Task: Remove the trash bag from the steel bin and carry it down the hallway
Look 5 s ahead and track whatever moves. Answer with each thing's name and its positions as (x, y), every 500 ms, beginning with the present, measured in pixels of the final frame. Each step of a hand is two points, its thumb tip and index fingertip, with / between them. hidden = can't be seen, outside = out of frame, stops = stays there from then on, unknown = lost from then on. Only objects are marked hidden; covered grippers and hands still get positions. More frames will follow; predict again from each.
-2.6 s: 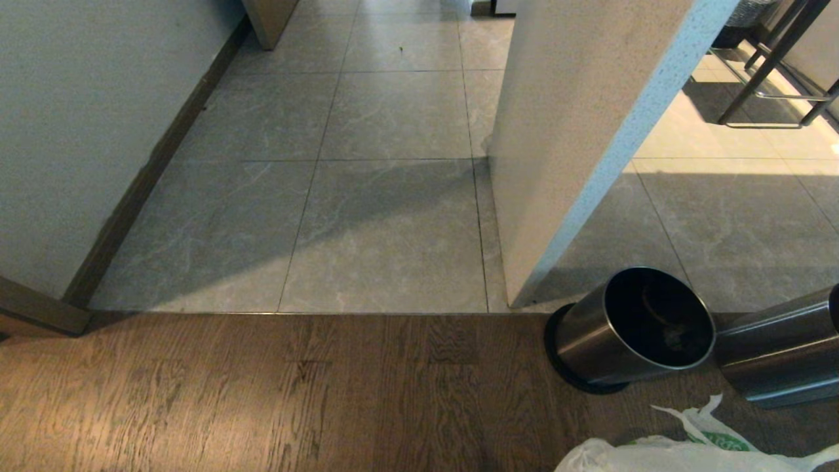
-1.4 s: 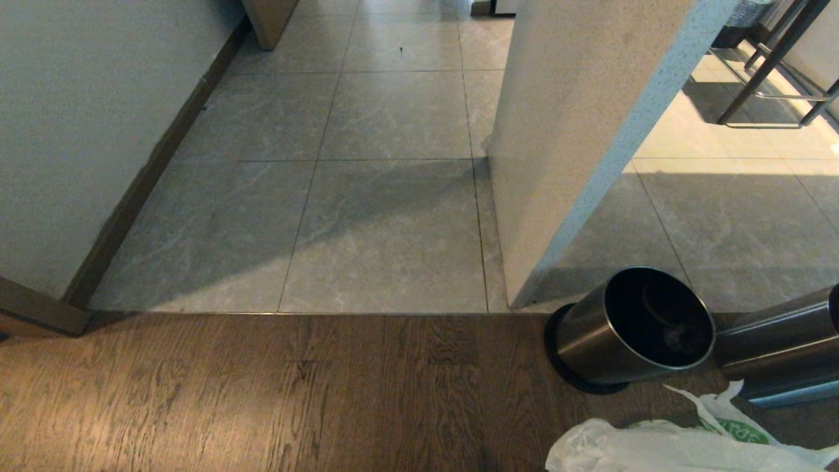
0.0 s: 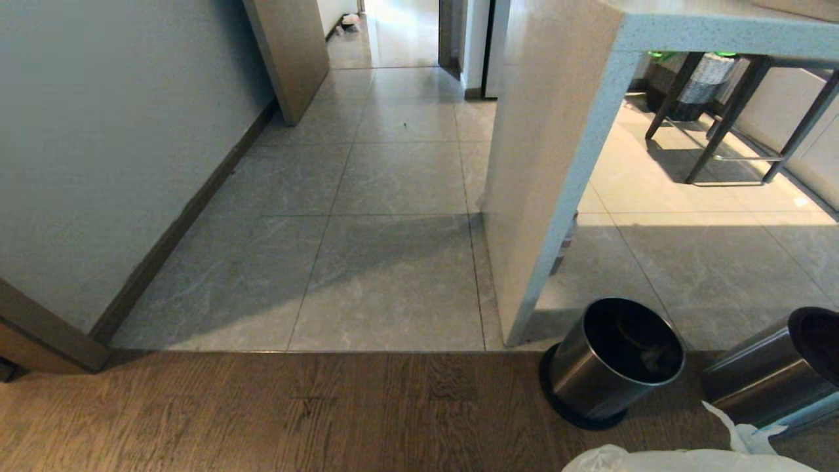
white plastic trash bag: (695, 460) (696, 459) (721, 467) (715, 466) (709, 464) (704, 464) (737, 465) (709, 465) (720, 465) (717, 465) (712, 465)

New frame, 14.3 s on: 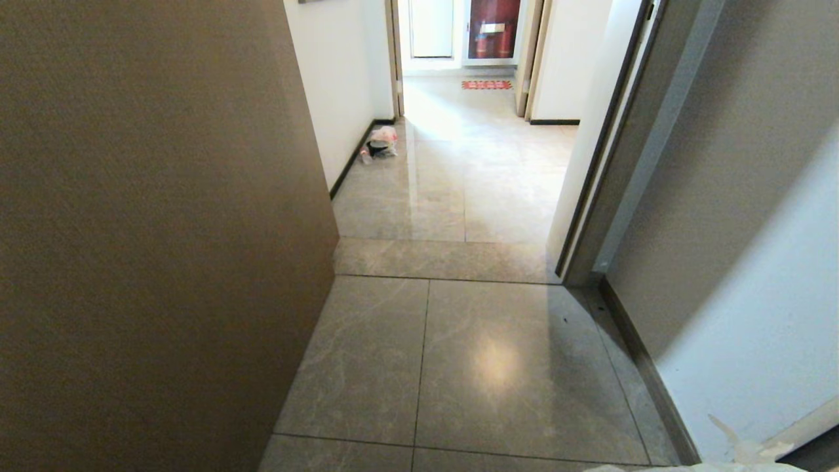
white plastic trash bag: (721, 467) (721, 467) (721, 467) (719, 466) (727, 467) (735, 468) (724, 466) (714, 465) (711, 464) (703, 461) (709, 463)
human hand: outside outside outside outside outside outside (497, 14)/(463, 27) (718, 31)/(690, 35) outside outside outside

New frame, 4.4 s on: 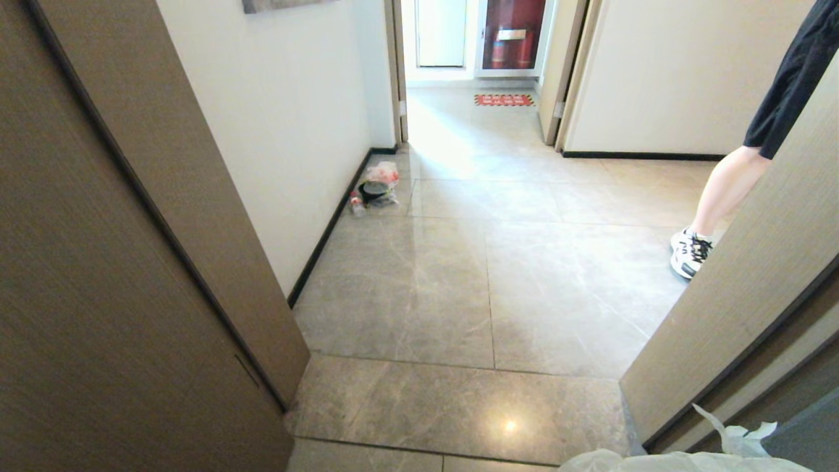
white plastic trash bag: (701, 460) (708, 462) (715, 465) (721, 467) (721, 467) (752, 468) hidden hidden (714, 465) stops

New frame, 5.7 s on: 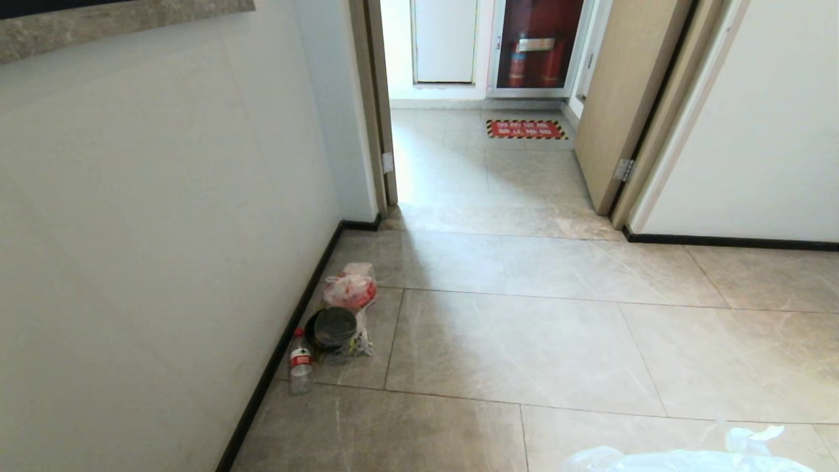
white plastic trash bag: (695, 460) (722, 466) (734, 467) (710, 464) (701, 462) (763, 469) (719, 461) (753, 468) (741, 468) (728, 468) (708, 463)

